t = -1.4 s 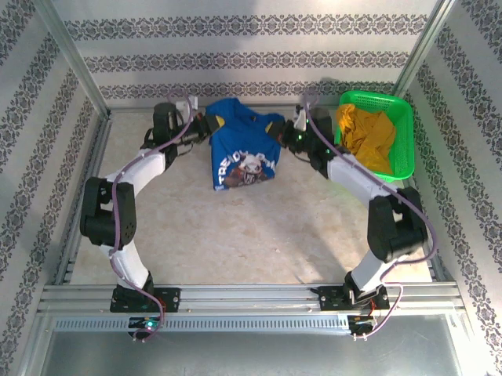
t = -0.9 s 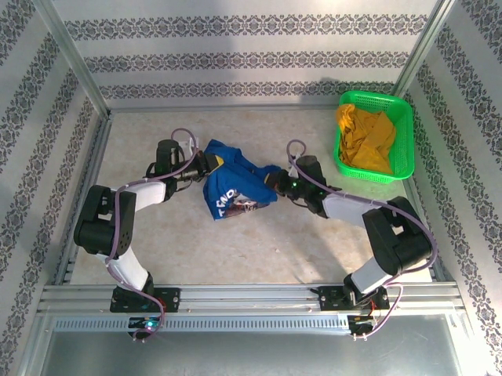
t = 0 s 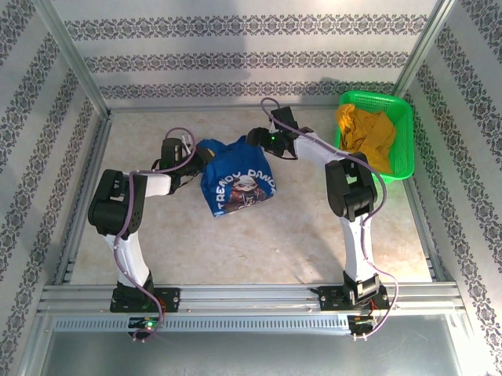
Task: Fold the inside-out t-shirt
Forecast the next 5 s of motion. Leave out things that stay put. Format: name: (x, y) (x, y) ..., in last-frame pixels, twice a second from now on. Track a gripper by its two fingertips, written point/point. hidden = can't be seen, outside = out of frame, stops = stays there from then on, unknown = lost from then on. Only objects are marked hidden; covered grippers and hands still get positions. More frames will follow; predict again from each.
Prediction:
blue printed t-shirt: (236, 175) (237, 172) (239, 169) (240, 166) (246, 181) (253, 196) (250, 185) (250, 179) (248, 158) (248, 188) (249, 187)
robot's left gripper: (211, 155)/(212, 155) (213, 160)/(213, 160) (214, 161)/(214, 161) (217, 143)/(217, 142) (223, 93)/(223, 93) (229, 182)/(229, 182) (229, 164)/(230, 164) (230, 167)/(230, 166) (233, 118)/(233, 118) (225, 174)/(225, 174) (232, 174)/(232, 174)
robot's right gripper: (251, 141)/(267, 148) (244, 147)/(262, 152) (225, 159)/(239, 162) (242, 146)/(243, 146) (248, 101)/(249, 101) (253, 185)/(259, 188) (259, 161)/(272, 166) (255, 175)/(255, 175) (260, 125)/(260, 125) (264, 180)/(264, 180) (273, 189)/(274, 189)

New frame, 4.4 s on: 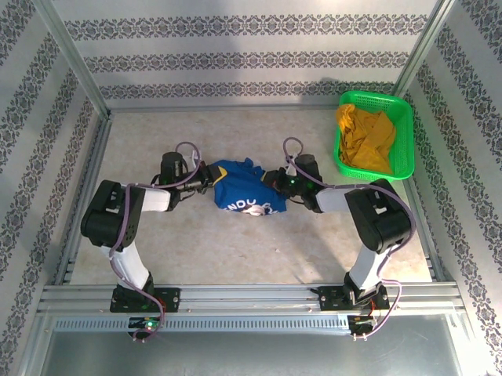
blue printed t-shirt: (248, 189) (249, 187) (247, 188) (245, 190) (246, 190) (247, 190) (248, 189) (246, 184) (185, 155) stops
robot's left gripper: (225, 172)/(225, 172) (231, 168)/(231, 168) (225, 181)/(229, 179) (221, 160)/(231, 155) (233, 179)/(242, 173) (215, 164)/(228, 159) (225, 193)/(237, 187) (226, 186)/(227, 186) (166, 157)/(170, 156) (135, 147)/(159, 142) (143, 183)/(169, 179)
robot's right gripper: (263, 178)/(264, 178) (272, 182)/(272, 182) (282, 197)/(289, 204) (270, 181)/(274, 184) (264, 201)/(265, 202) (268, 185)/(270, 188) (265, 191)/(268, 193) (277, 172)/(283, 178) (313, 171)/(324, 182) (317, 178)/(338, 191) (332, 176)/(359, 183)

